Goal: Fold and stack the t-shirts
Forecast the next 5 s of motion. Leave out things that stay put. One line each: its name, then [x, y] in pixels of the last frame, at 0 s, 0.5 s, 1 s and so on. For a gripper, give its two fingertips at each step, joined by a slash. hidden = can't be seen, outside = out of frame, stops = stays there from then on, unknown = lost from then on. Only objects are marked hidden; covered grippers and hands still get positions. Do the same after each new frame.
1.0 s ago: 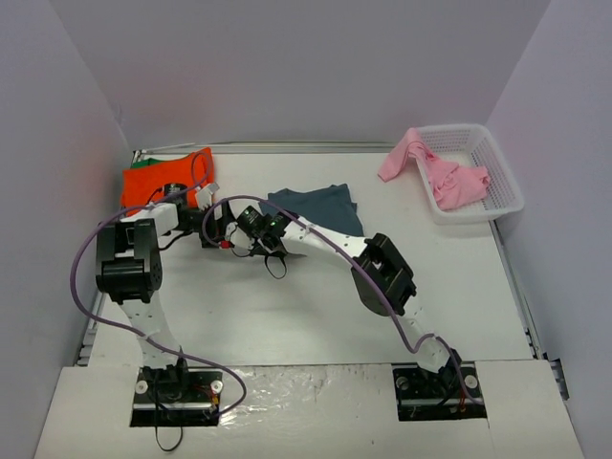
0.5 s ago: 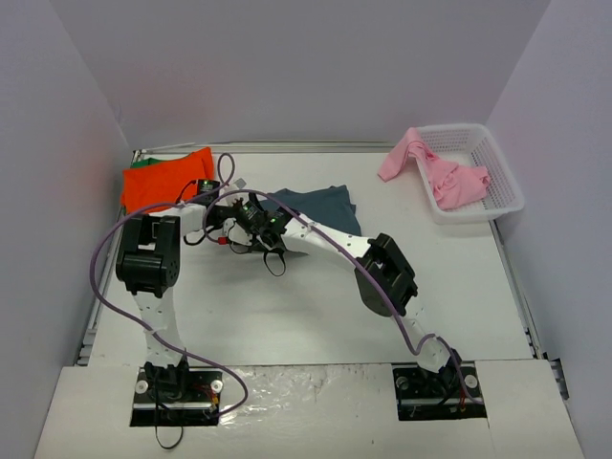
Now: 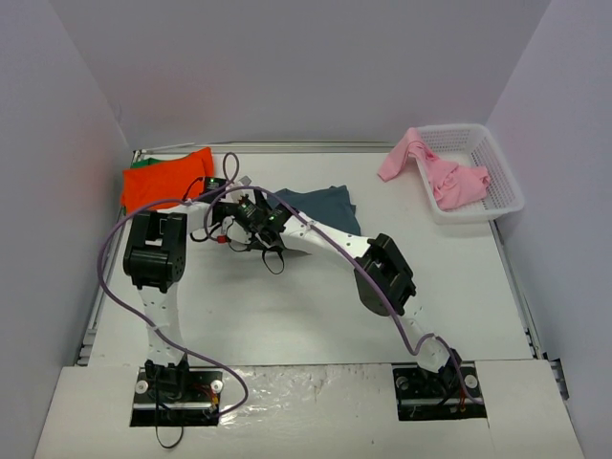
folded blue-grey t-shirt: [310, 221] [310, 221] [310, 221] [310, 221] [308, 222] [293, 211] [270, 193] [249, 182] [230, 176] [217, 170] [215, 167]
left gripper: [263, 233]/[269, 210] [268, 233]/[271, 216] [273, 234]/[274, 224] [275, 235]/[276, 230] [275, 236]/[278, 232] [263, 219]/[266, 215] [240, 193]/[243, 189] [220, 178]/[224, 175] [207, 167]/[211, 164] [199, 156]/[204, 153] [200, 152]/[205, 149]
right gripper: [263, 251]/[268, 248] [262, 251]/[267, 248] [261, 252]/[267, 249] [272, 278]/[275, 265] [328, 273]/[330, 254] [369, 256]/[383, 236] [373, 262]/[394, 242] [374, 269]/[396, 247] [373, 272]/[396, 250] stops

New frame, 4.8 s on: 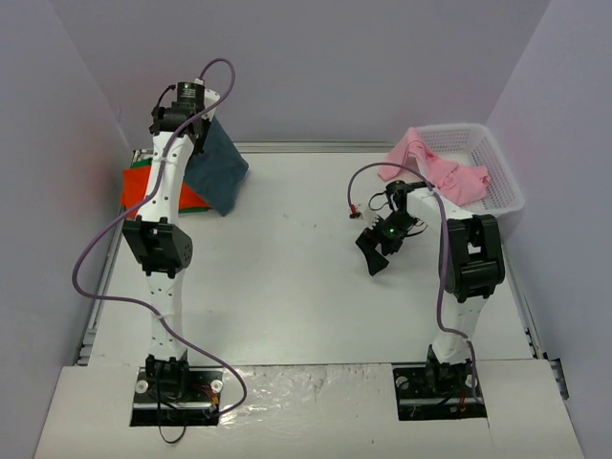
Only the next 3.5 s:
folded blue-grey t-shirt: [213, 168] [217, 166] [213, 163] [196, 165] [190, 171] [186, 173] [182, 181] [182, 181]
left gripper: [198, 153]/[203, 150] [203, 151]/[207, 148] [197, 150]/[202, 147] [175, 156]/[180, 153] [164, 164]/[169, 161] [153, 167]/[164, 163] [111, 169]/[162, 164] [124, 178]/[175, 179]

